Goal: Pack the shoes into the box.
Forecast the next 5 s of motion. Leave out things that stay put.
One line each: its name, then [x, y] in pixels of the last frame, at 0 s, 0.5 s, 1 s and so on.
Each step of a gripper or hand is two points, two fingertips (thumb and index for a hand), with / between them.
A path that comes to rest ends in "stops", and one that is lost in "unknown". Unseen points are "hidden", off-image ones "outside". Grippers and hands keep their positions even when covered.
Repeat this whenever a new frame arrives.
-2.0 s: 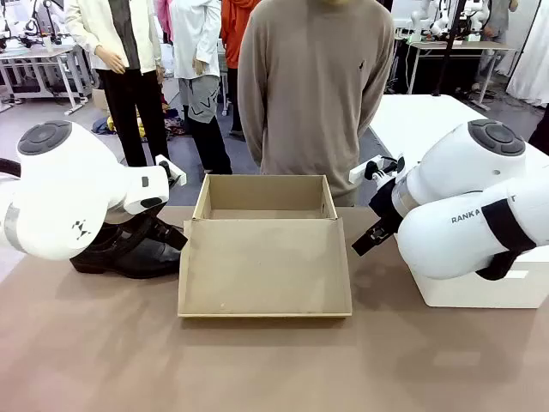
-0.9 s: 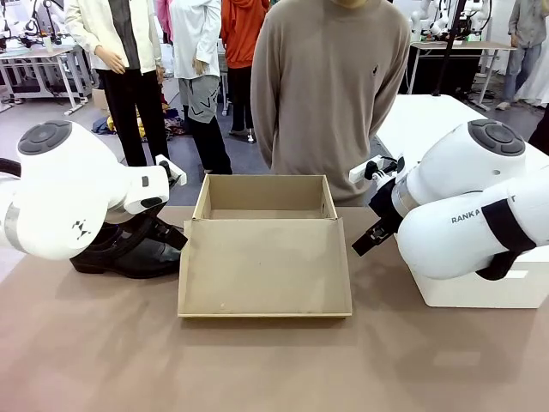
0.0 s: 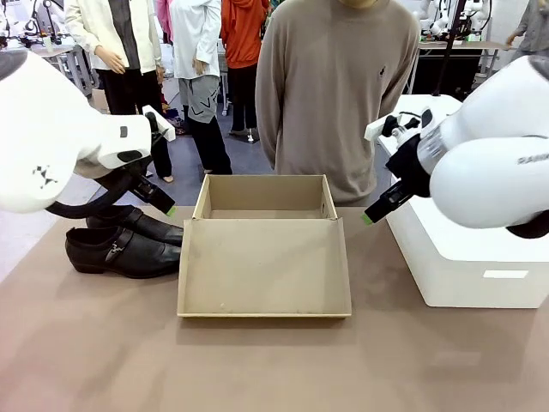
white tissue paper: [474, 215] [474, 215] [474, 215] [474, 215] [476, 186] [452, 118] [399, 104] [314, 98] [273, 126] [264, 167] [263, 190]
hand on the left: outside outside outside outside [283, 185]/[278, 199] [352, 124]/[366, 166] [319, 92]/[330, 111] [256, 54]/[266, 63] [226, 59]/[235, 66] [230, 107]/[238, 116] [230, 123]/[236, 133]
hand on the right: outside [367, 203]/[371, 210] [408, 203]/[420, 208] [460, 204]/[482, 205] [467, 134]/[483, 135] [443, 34]/[456, 37] [416, 37]/[413, 32] [369, 55]/[362, 47] [339, 74]/[337, 74] [319, 125]/[323, 138] [313, 137]/[316, 150]
robot's left gripper: [171, 210]/[143, 191] [160, 197]/[145, 171] [147, 180]/[141, 152] [143, 175]/[138, 149] [144, 176]/[138, 150] [143, 176]/[137, 150] [109, 166]/[109, 135] [83, 155]/[98, 127] [86, 153]/[101, 129] stops
robot's right gripper: [393, 198]/[366, 219] [407, 177]/[391, 203] [418, 167]/[410, 194] [417, 160]/[413, 187] stops

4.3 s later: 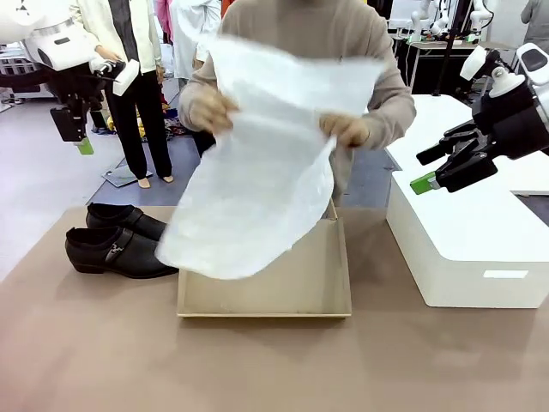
white tissue paper: [264, 158] [263, 181] [262, 204] [261, 227] [260, 241] stops
hand on the left: [230, 101]/[239, 110] [230, 117]/[237, 126] [230, 132]/[235, 142] [230, 148]/[232, 159] [220, 175]/[213, 185] [227, 234]/[214, 251] [236, 267]/[229, 288] [238, 234]/[232, 249] [240, 214]/[233, 226] [239, 215]/[229, 228] [243, 161]/[233, 171]
hand on the right: [322, 120]/[326, 134] [315, 132]/[319, 145] [309, 144]/[311, 156] [303, 155]/[304, 167] [298, 164]/[301, 170] [295, 182]/[299, 189] [298, 207]/[306, 214] [300, 214]/[312, 220] [292, 217]/[305, 224] [282, 210]/[294, 219] [319, 162]/[330, 167]
robot's left gripper: [87, 152]/[103, 128] [88, 152]/[103, 127] [96, 165]/[109, 143] [104, 178]/[114, 157] [106, 192]/[116, 172] [109, 195]/[118, 175] [110, 195]/[119, 175] [110, 193]/[117, 175] [113, 197]/[120, 179] [115, 203]/[124, 186] [115, 208]/[125, 192]

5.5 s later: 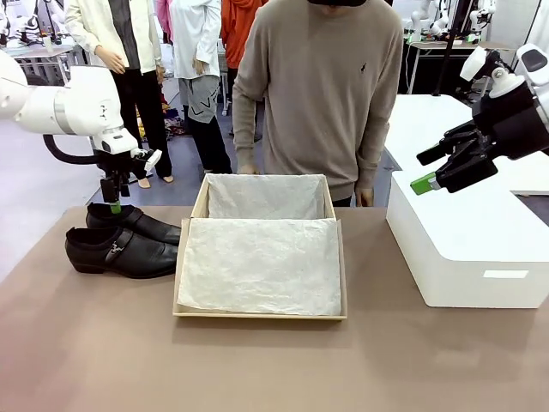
black leather shoe: [140, 227] [140, 227] [139, 226] [139, 225] [137, 220] [126, 200] [136, 187] [151, 176] [165, 167] [171, 169] [187, 170]
robot's left gripper: [116, 213]/[126, 197] [117, 222]/[127, 209] [118, 225]/[125, 218] [120, 222]/[121, 220] [120, 221]/[121, 220] [107, 200]/[107, 199] [97, 171]/[97, 170] [110, 160]/[110, 159] [142, 161]/[142, 160] [148, 164]/[148, 163] [147, 165]/[147, 164]

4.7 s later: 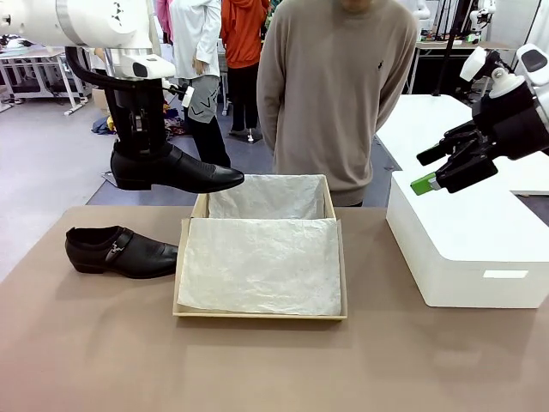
black leather shoe: [173, 170] [196, 170] [219, 169] [242, 169] [248, 178] [254, 187] [256, 191] [259, 196] [262, 197] [261, 199] [257, 206]
robot's left gripper: [147, 164]/[147, 163] [149, 166]/[149, 165] [180, 164]/[180, 163] [214, 163]/[214, 163] [231, 174]/[231, 173] [231, 181]/[231, 181] [232, 182]/[232, 181] [234, 187]/[234, 186] [239, 189]/[239, 189] [237, 193]/[238, 192] [236, 196]/[236, 196]

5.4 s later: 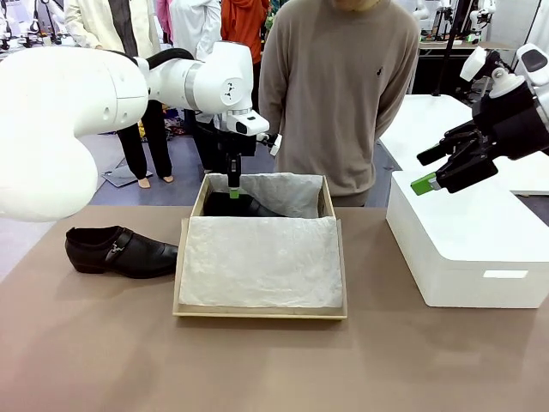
black leather shoe: [254, 214] [254, 214] [254, 214] [254, 214] [254, 214] [254, 214] [254, 214] [254, 214] [254, 214] [257, 213] [265, 197]
hand on the left: outside outside outside outside outside outside outside [257, 167]/[252, 175] [247, 175]/[244, 185] [239, 188]/[241, 198] [245, 175]/[250, 183]
hand on the right: outside outside outside outside outside outside outside outside [333, 164]/[335, 173] [297, 143]/[296, 153] [288, 178]/[294, 191]
robot's left gripper: [235, 197]/[236, 192] [231, 189]/[232, 177] [206, 162]/[207, 148] [214, 169]/[215, 155] [213, 169]/[214, 154] [202, 158]/[205, 143] [163, 151]/[174, 135] [123, 173]/[140, 154] [122, 179]/[139, 160] [122, 178]/[139, 159] [102, 180]/[118, 159]

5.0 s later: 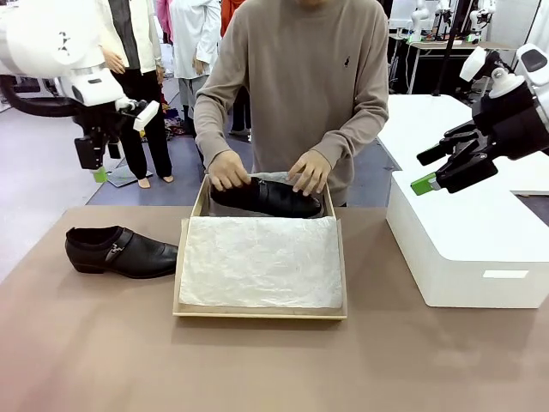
black leather shoe: [265, 197] [269, 177] [269, 189] [269, 202] stops
hand on the left: [245, 175]/[250, 183] [255, 149]/[261, 158] [252, 178]/[249, 185] [249, 207]/[237, 213] [215, 159]/[198, 174] [222, 140]/[210, 150] [221, 173]/[210, 172] [239, 200]/[224, 206] [244, 216]/[235, 229] [272, 132]/[260, 152] [266, 178]/[260, 188]
hand on the right: [288, 178]/[294, 191] [284, 164]/[280, 200] [279, 186]/[280, 208] [275, 208]/[281, 216] [274, 193]/[275, 215] [301, 170]/[298, 181] [316, 166]/[313, 179] [294, 187]/[296, 203] [277, 209]/[290, 225] [335, 117]/[339, 125] [372, 197]/[377, 202]
robot's left gripper: [102, 180]/[118, 159] [96, 204]/[109, 181] [93, 213]/[107, 191] [93, 213]/[107, 191] [95, 220]/[109, 200] [95, 231]/[107, 211] [96, 233]/[108, 214] [97, 236]/[108, 216] [98, 242]/[110, 223] [99, 249]/[111, 230] [99, 251]/[110, 236]

